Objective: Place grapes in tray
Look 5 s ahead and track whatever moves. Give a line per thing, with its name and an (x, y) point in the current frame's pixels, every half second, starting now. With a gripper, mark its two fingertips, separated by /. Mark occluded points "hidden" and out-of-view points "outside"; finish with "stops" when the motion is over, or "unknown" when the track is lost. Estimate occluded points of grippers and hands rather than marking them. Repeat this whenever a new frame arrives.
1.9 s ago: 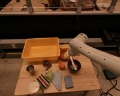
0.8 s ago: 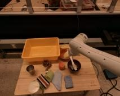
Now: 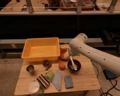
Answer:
bunch of dark red grapes: (47, 64) (47, 64) (47, 64) (47, 64) (47, 64) (47, 64) (47, 64) (47, 64) (47, 65) (45, 65) (44, 66)
robot's right gripper: (78, 55)/(65, 58) (77, 55)/(65, 58) (68, 57)/(56, 61) (64, 58)/(52, 63) (61, 59)/(49, 64) (54, 59)/(42, 65) (53, 62)/(42, 67) (52, 62)/(41, 67) (51, 62)/(40, 67) (48, 63)/(42, 66) (44, 65)/(43, 66)

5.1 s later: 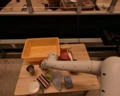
bunch of dark red grapes: (44, 66) (43, 66) (43, 66) (43, 66) (43, 66) (43, 66) (44, 67) (44, 67) (45, 64) (49, 59) (52, 57)
robot's right gripper: (44, 65)/(43, 66) (44, 62)/(43, 62) (47, 56)/(41, 60) (50, 59)/(40, 65) (49, 63)/(39, 68) (48, 62)/(38, 67) (46, 64)/(39, 67) (44, 66)/(43, 66) (45, 65)/(44, 65) (51, 60)/(50, 60) (53, 58)/(53, 59)

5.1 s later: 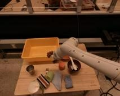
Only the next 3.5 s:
bunch of dark red grapes: (52, 57) (53, 57) (55, 52) (53, 46) (48, 45) (46, 45) (43, 46) (42, 48)
robot's right gripper: (54, 59)/(53, 59) (55, 59)/(54, 59) (56, 55)/(55, 55) (55, 49)/(55, 49) (50, 47)/(49, 47) (47, 46)/(46, 46) (44, 47)/(39, 48) (46, 48)/(38, 49)

